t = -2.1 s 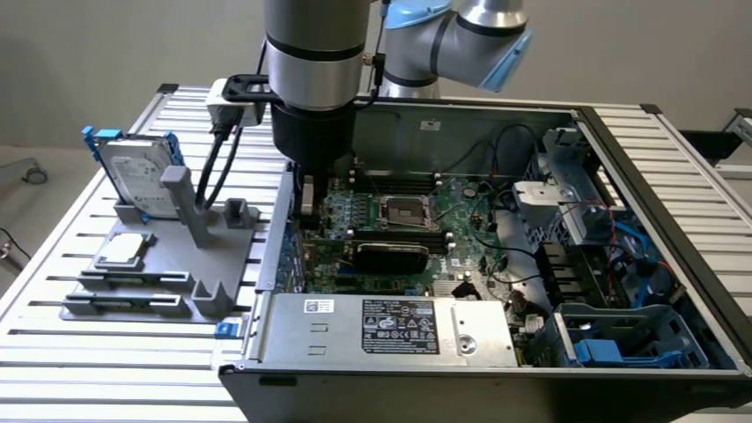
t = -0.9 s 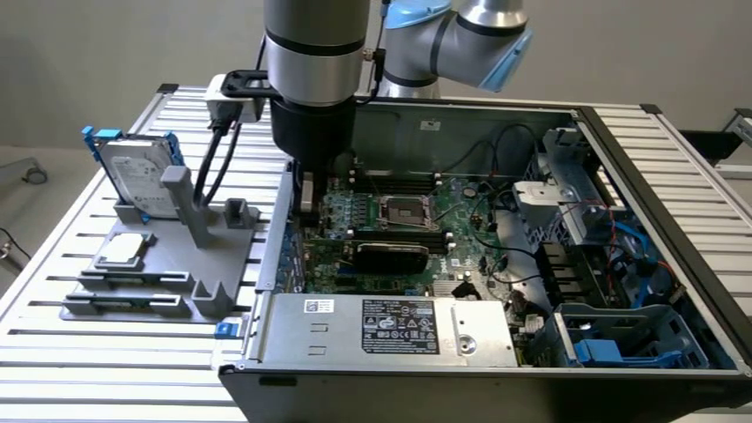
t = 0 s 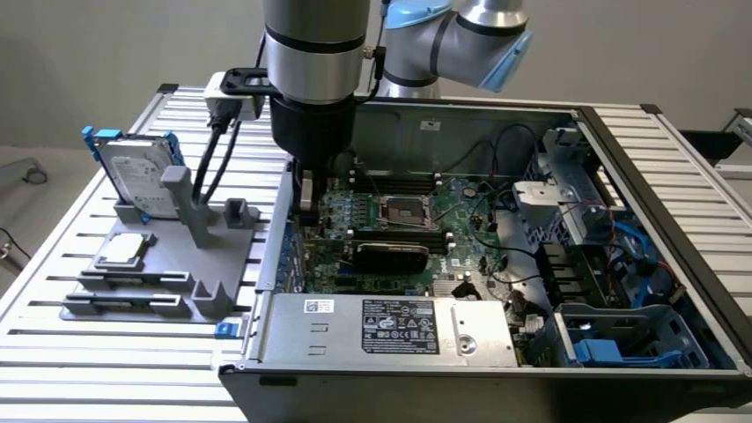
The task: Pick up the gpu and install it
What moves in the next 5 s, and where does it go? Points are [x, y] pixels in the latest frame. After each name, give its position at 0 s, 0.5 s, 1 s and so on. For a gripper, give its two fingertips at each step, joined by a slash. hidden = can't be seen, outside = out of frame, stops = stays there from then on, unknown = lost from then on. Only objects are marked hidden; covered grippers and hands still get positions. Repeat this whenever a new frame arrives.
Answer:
gripper: [310, 222]/[310, 222] [310, 222]/[309, 222] [309, 222]/[309, 222] [308, 222]/[308, 222] [308, 223]/[308, 223] [308, 224]/[308, 224] [308, 224]/[308, 225] [309, 223]/[309, 224] [316, 222]/[316, 223] [326, 222]/[326, 222] [337, 221]/[337, 222]

